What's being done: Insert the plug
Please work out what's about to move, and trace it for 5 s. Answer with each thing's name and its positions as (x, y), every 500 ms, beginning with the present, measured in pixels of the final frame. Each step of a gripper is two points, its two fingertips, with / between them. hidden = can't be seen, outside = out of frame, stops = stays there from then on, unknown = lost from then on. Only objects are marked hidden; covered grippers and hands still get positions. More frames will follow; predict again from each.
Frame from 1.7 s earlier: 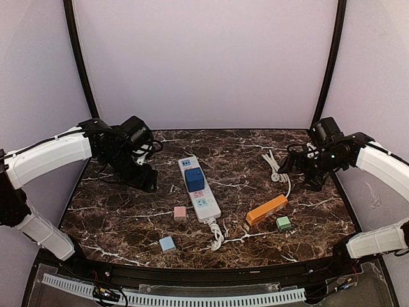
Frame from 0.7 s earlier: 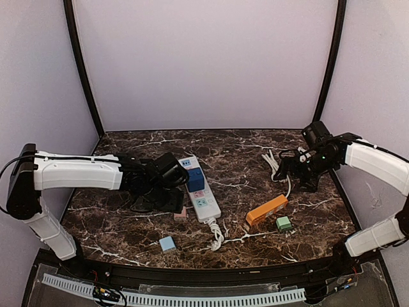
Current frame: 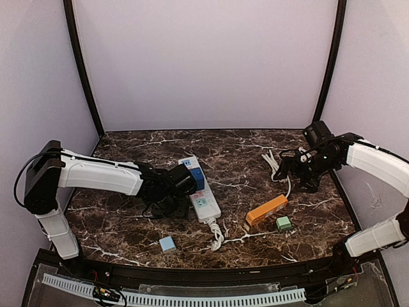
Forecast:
pink plug: hidden hidden hidden hidden (187, 194) (191, 184) (209, 178) (233, 175) (240, 177) (243, 178) (244, 179)
robot's left gripper: (167, 213)/(187, 214) (171, 216)/(188, 217) (174, 215)/(184, 217) (172, 210)/(183, 213) (176, 199)/(185, 203) (182, 183)/(190, 190) (196, 177)/(203, 185) (226, 176)/(231, 185) (236, 174)/(238, 184) (237, 176)/(239, 186) (239, 178)/(240, 188)
robot's right gripper: (274, 178)/(295, 190) (274, 179)/(295, 190) (275, 178)/(296, 190) (278, 174)/(298, 188) (280, 170)/(300, 185) (274, 169)/(293, 185) (262, 167)/(280, 180) (250, 161)/(262, 178) (244, 157)/(256, 176) (243, 167)/(255, 182) (241, 174)/(248, 182)

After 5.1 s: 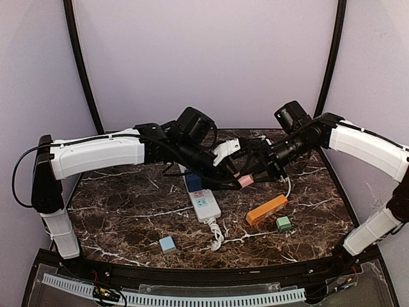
pink plug: (244, 180) (244, 180) (244, 178) (244, 176) (244, 175) (247, 170) (246, 169) (237, 175) (221, 180) (209, 186) (207, 190)
robot's left gripper: (238, 178)/(240, 188) (238, 178)/(240, 188) (238, 180)/(239, 189) (237, 173)/(241, 196) (226, 169)/(235, 192) (199, 147)/(216, 152) (169, 150)/(189, 145) (158, 158)/(175, 152) (146, 158)/(166, 152) (130, 157)/(154, 153) (125, 156)/(149, 153)
robot's right gripper: (241, 174)/(247, 182) (240, 175)/(247, 182) (241, 177)/(246, 183) (240, 173)/(244, 178) (243, 171)/(248, 175) (246, 168)/(251, 172) (245, 167)/(251, 170) (236, 171)/(243, 174) (216, 177)/(223, 179) (205, 186)/(212, 187) (204, 189)/(211, 189)

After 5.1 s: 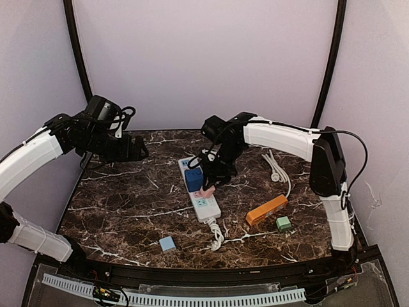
pink plug: (208, 191) (209, 196) (208, 197) (207, 197) stops
robot's right gripper: (205, 190)/(211, 189) (205, 195)/(212, 194) (205, 196)/(211, 196) (204, 196)/(211, 196) (204, 196)/(211, 196) (203, 198)/(210, 197) (203, 198)/(210, 197) stops

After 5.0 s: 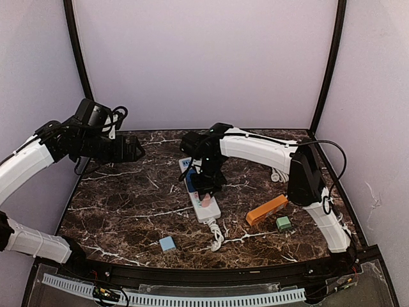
robot's left gripper: (120, 156)/(144, 152) (120, 158)/(144, 153) (117, 159)/(141, 152) (116, 159)/(140, 154) (122, 158)/(146, 156) (146, 159)/(169, 165) (193, 184)/(211, 197) (224, 206)/(239, 221) (231, 209)/(248, 221) (242, 211)/(257, 222) (253, 218)/(257, 221)
robot's right gripper: (201, 201)/(208, 200) (199, 206)/(210, 202) (200, 207)/(218, 199) (200, 200)/(219, 192) (218, 186)/(241, 180) (254, 184)/(275, 189) (270, 176)/(288, 186) (275, 149)/(293, 163) (279, 144)/(297, 156) (279, 147)/(297, 158) (276, 146)/(294, 156)

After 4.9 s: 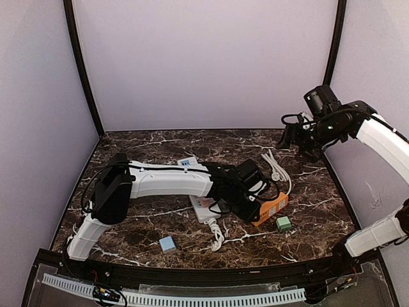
orange power strip: (268, 209) (267, 212) (256, 206) (257, 204) (258, 215) (260, 217) (259, 217) (255, 216) (251, 214) (247, 212) (244, 213)
robot's left gripper: (252, 217)/(256, 220) (250, 220)/(256, 221) (243, 214)/(249, 211) (249, 211)/(254, 206) (237, 220)/(249, 208) (234, 215)/(246, 204) (228, 202)/(240, 198) (223, 208)/(234, 206) (219, 211)/(230, 210) (203, 218)/(214, 220) (163, 208)/(179, 214)
robot's right gripper: (277, 147)/(295, 157) (275, 140)/(293, 149) (278, 146)/(296, 154) (274, 158)/(291, 165) (268, 162)/(284, 167) (270, 172)/(282, 175) (271, 203)/(275, 205) (261, 208)/(267, 210) (251, 203)/(259, 204) (243, 202)/(253, 201) (237, 203)/(248, 202)

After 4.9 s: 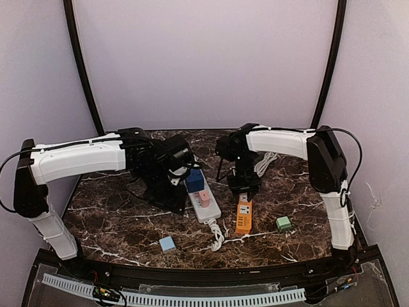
robot's left gripper: (169, 209)/(183, 214) (144, 203)/(162, 212) (138, 200)/(155, 209) (144, 188)/(168, 201) (158, 183)/(185, 192) (185, 180)/(212, 187) (189, 181)/(216, 187) (184, 189)/(210, 195) (184, 189)/(210, 194) (185, 188)/(210, 194) (186, 178)/(210, 185)
robot's right gripper: (238, 203)/(248, 202) (237, 203)/(248, 202) (234, 192)/(246, 192) (242, 174)/(256, 174) (275, 185)/(293, 186) (278, 212)/(298, 212) (277, 224)/(299, 223) (276, 231)/(293, 229) stops

